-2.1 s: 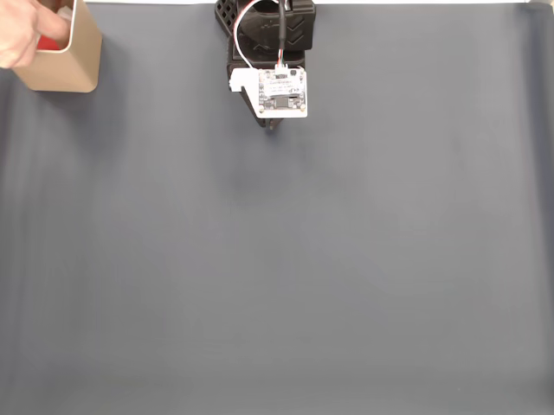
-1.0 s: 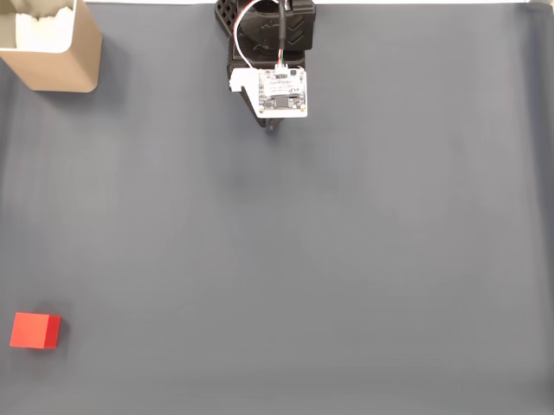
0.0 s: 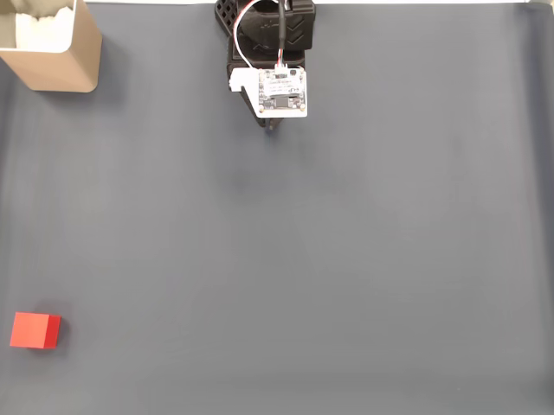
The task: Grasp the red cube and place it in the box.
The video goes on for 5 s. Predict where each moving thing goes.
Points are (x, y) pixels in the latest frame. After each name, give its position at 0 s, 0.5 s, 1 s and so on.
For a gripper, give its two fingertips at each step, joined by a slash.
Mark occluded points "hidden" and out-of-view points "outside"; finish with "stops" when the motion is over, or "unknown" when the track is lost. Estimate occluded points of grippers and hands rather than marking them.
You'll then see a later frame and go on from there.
black robot gripper: (263, 126)/(272, 129) (263, 126)/(272, 129) (263, 126)/(272, 129) (264, 126)/(272, 129) (264, 126)/(272, 130) (264, 127)/(272, 130) (264, 127)/(272, 130) (263, 139)/(272, 142) (260, 146)/(270, 148) (229, 151)/(240, 154) (155, 161)/(166, 167)

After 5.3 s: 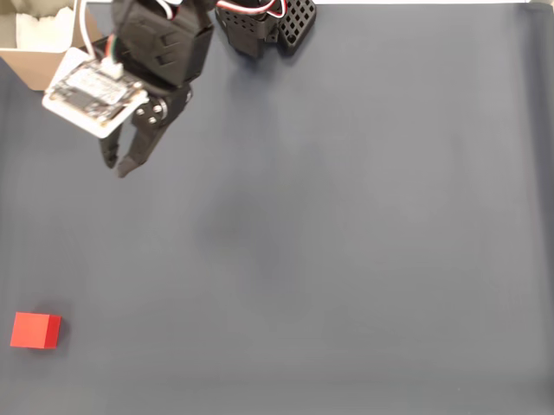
black robot gripper: (111, 167)/(121, 176) (74, 212)/(87, 223) (37, 258)/(54, 271) (19, 297)/(40, 312) (0, 297)/(33, 330) (0, 297)/(40, 334) (0, 297)/(47, 337) (3, 299)/(56, 341) (7, 304)/(67, 345) (11, 309)/(74, 351) (12, 313)/(75, 358)

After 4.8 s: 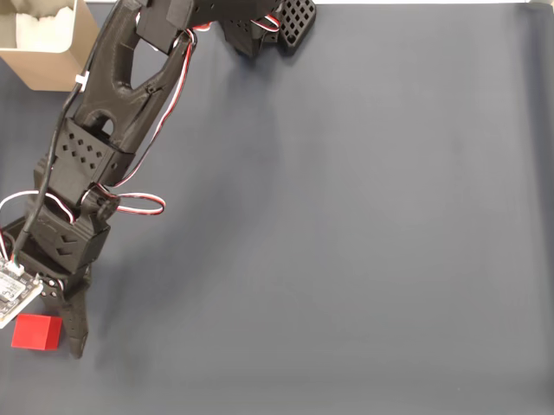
red cube: (36, 332) (37, 333) (41, 334) (43, 335) (42, 335) (44, 327) (52, 317) (24, 275) (2, 202) (1, 121) (1, 79)
black robot gripper: (13, 313)/(77, 357) (14, 314)/(77, 360) (20, 317)/(85, 359) (26, 318)/(87, 356) (25, 318)/(69, 354) (28, 314)/(66, 345) (35, 307)/(73, 334) (15, 267)/(44, 294) (0, 185)/(13, 216) (0, 89)/(0, 124) (0, 55)/(0, 81)

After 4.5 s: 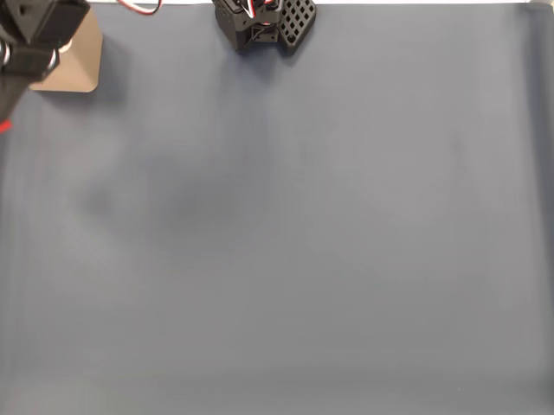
red cube: (1, 121) (1, 79) (2, 37) (2, 12) hidden hidden (31, 6) (36, 10) (37, 14) (36, 15) (42, 34)
black robot gripper: (0, 89)/(0, 124) (0, 55)/(0, 81) (0, 21)/(0, 38) (0, 0)/(0, 12) outside outside (17, 0)/(22, 14) (21, 0)/(27, 20) (22, 0)/(29, 24) (21, 0)/(27, 26) (21, 0)/(37, 49)

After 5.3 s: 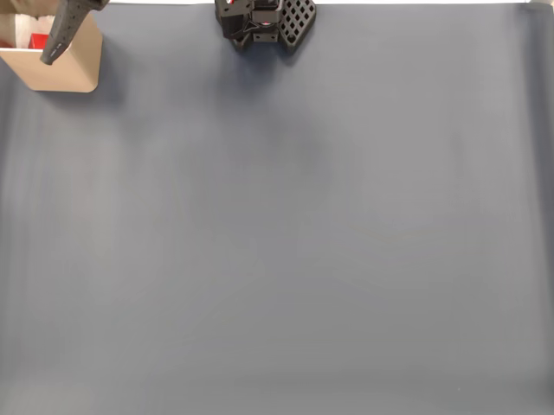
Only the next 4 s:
black robot gripper: (22, 0)/(43, 62) (23, 0)/(38, 49) (25, 7)/(33, 40) (41, 53)/(43, 63) (106, 132)/(114, 140) (196, 171)/(207, 176) (227, 173)/(238, 175) (259, 174)/(269, 175) (259, 139)/(267, 141)

